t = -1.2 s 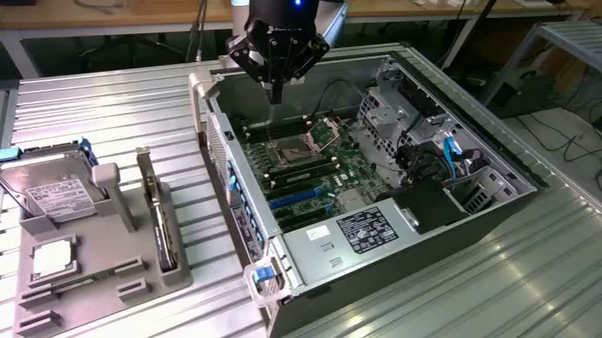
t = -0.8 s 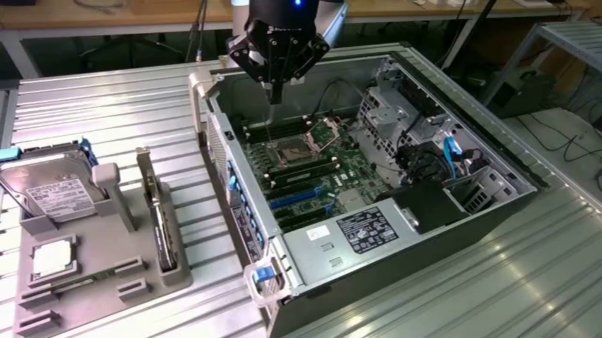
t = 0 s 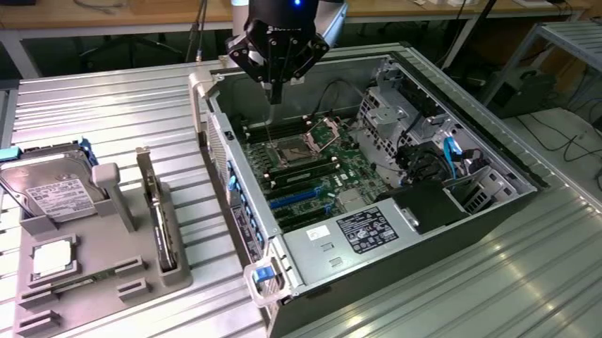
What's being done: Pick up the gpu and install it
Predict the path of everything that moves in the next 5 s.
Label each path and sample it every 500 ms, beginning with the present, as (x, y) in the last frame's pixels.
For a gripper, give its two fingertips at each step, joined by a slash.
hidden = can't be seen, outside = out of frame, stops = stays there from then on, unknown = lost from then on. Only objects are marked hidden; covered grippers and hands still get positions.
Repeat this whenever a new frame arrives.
gripper: (274, 99)/(274, 99) (271, 100)/(271, 100) (267, 100)/(267, 100) (265, 101)/(264, 101) (262, 101)/(261, 101) (259, 102)/(258, 102) (255, 102)/(255, 102) (253, 103)/(252, 103) (251, 103)/(250, 103) stops

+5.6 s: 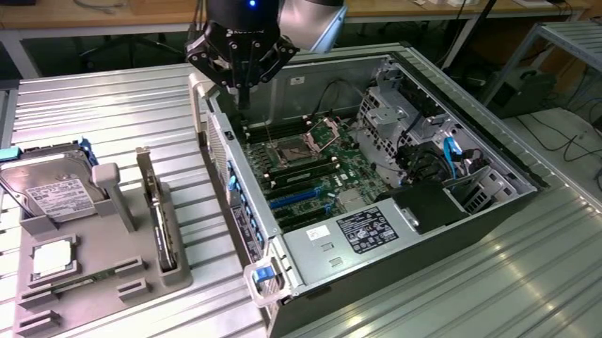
gripper: (243, 104)/(243, 104) (241, 105)/(241, 105) (239, 105)/(239, 105) (237, 105)/(236, 105) (235, 106)/(234, 106) (233, 106)/(232, 106) (231, 106)/(230, 107) (229, 107)/(228, 107) (227, 107)/(226, 107) stops

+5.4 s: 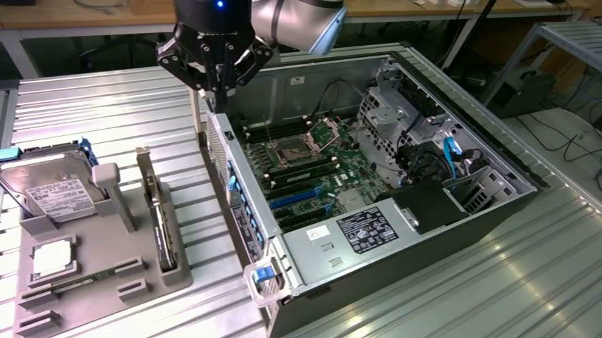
gripper: (221, 108)/(221, 108) (219, 108)/(219, 108) (217, 109)/(217, 109) (215, 109)/(215, 109) (213, 109)/(213, 109) (211, 110)/(210, 110) (209, 110)/(208, 110) (206, 111)/(205, 111) (204, 111)/(203, 111) stops

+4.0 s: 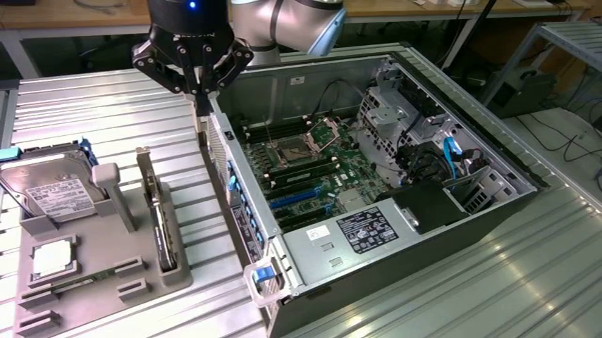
gripper: (204, 111)/(203, 111) (201, 111)/(201, 111) (199, 112)/(199, 112) (197, 112)/(197, 112) (195, 112)/(195, 112) (193, 113)/(192, 113) (190, 113)/(190, 113) (188, 113)/(188, 114) (186, 114)/(185, 114) stops

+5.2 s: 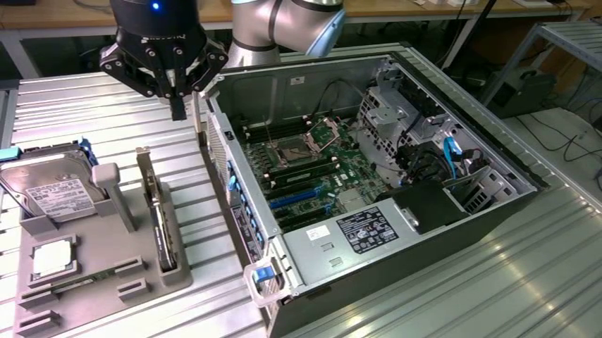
gripper: (180, 115)/(180, 115) (177, 115)/(177, 115) (175, 116)/(174, 116) (173, 116)/(173, 116) (172, 116)/(171, 116) (170, 117)/(169, 117) (167, 117)/(167, 117) (164, 117)/(164, 118) (160, 118)/(160, 118) (156, 119)/(156, 119) (151, 120)/(151, 120)

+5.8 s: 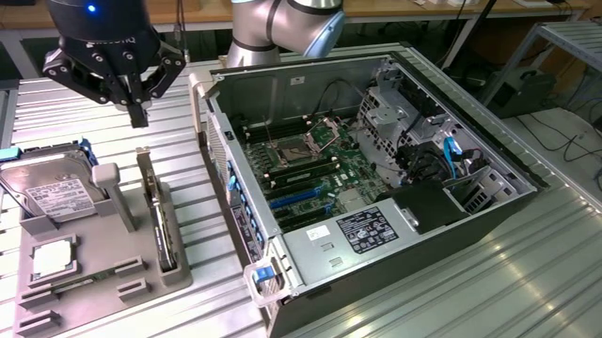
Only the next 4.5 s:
gripper: (141, 122)/(141, 122) (136, 123)/(136, 123) (131, 124)/(131, 124) (127, 125)/(126, 125) (123, 125)/(123, 125) (123, 125)/(122, 125) (123, 125)/(122, 125) (126, 125)/(119, 126) (138, 123)/(106, 127) (147, 119)/(95, 126)

